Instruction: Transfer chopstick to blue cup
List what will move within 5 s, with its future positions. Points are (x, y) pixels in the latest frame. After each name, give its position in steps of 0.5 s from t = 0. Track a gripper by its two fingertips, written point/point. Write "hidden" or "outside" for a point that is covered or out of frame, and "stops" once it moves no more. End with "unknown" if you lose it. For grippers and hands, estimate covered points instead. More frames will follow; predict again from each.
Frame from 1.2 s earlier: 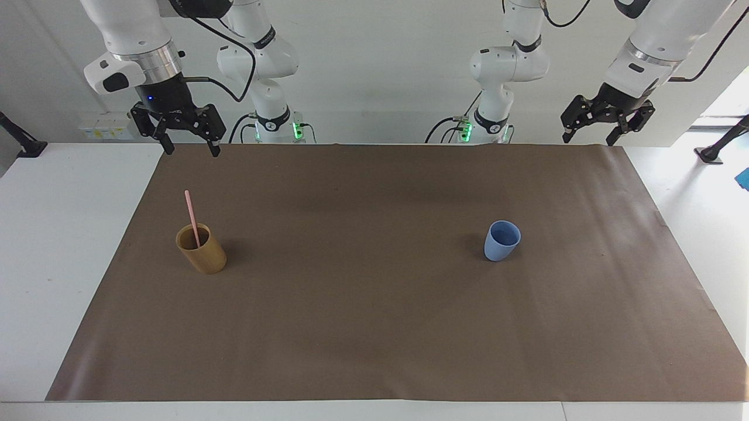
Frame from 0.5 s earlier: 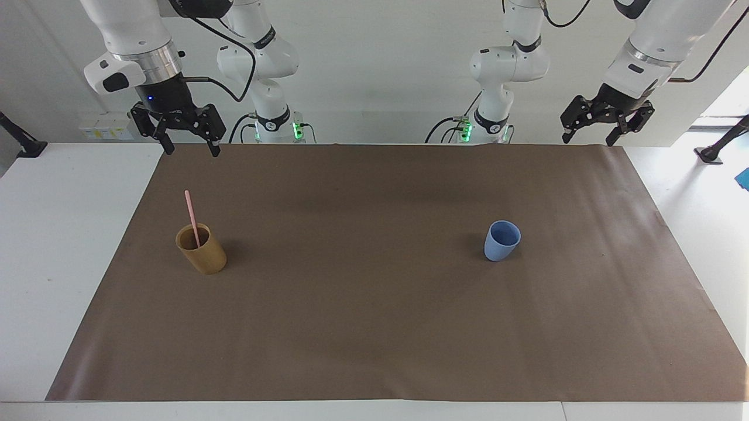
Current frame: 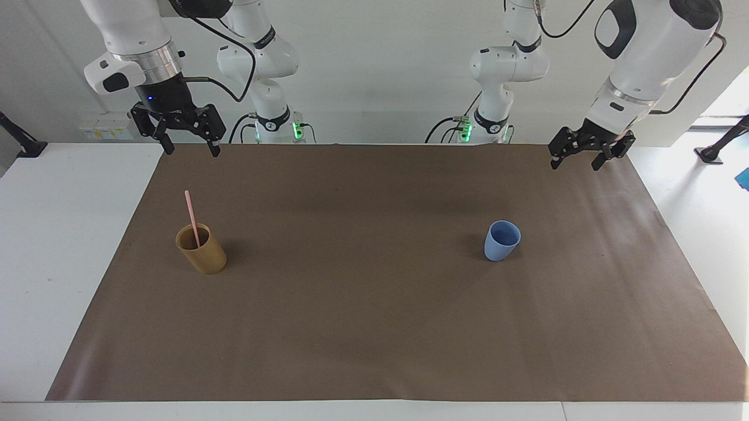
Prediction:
blue cup: (502, 241) (502, 241) (502, 241) (503, 240) (500, 239) (437, 221) (373, 225) (365, 231) stops
pink chopstick: (195, 228) (195, 228) (195, 228) (195, 228) (195, 228) (195, 228) (195, 228) (195, 228) (190, 223) (191, 202) (205, 181)
robot's left gripper: (556, 167)/(595, 168) (531, 212)/(564, 209) (509, 237)/(539, 233) (508, 241)/(522, 239) (515, 240)/(517, 240) (447, 220)/(449, 220) (385, 224)/(386, 224) (377, 231)/(379, 231) (372, 235)/(385, 234) (385, 224)/(419, 219) (470, 212)/(507, 208)
robot's right gripper: (172, 152)/(215, 154) (172, 152)/(215, 154) (174, 151)/(216, 153) (172, 151)/(214, 153) (162, 151)/(202, 155) (168, 173)/(207, 174) (170, 192)/(203, 191) (183, 195)/(192, 195) (181, 191)/(184, 191) (182, 161)/(186, 161) (191, 138)/(195, 138)

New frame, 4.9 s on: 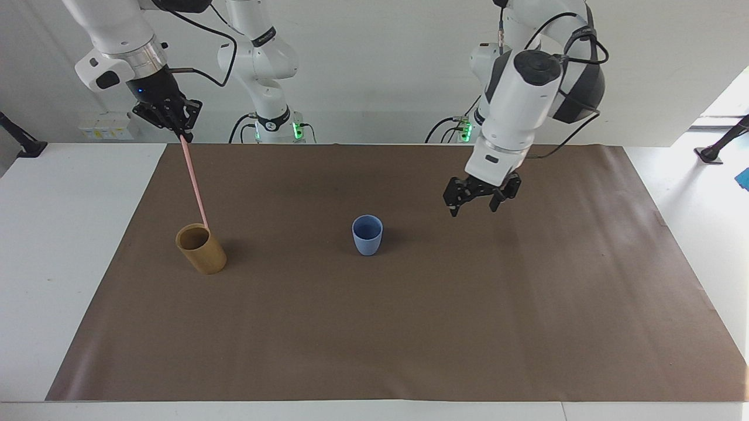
pink chopstick: (195, 182) (264, 174) (320, 162) (343, 174) (360, 192) (362, 215) stops
robot's left gripper: (457, 214)/(494, 210) (532, 197)/(572, 199) (556, 166)/(598, 169) (560, 168)/(601, 170) (566, 153)/(608, 156) (565, 139)/(606, 142) stops
robot's right gripper: (186, 139)/(190, 139) (261, 132)/(264, 133) (317, 117)/(319, 118) (343, 136)/(346, 137) (359, 155)/(361, 156) (362, 187)/(367, 189) (343, 182)/(368, 193) (281, 172)/(313, 180) (233, 166)/(273, 171) (183, 149)/(225, 152) (179, 147)/(221, 150)

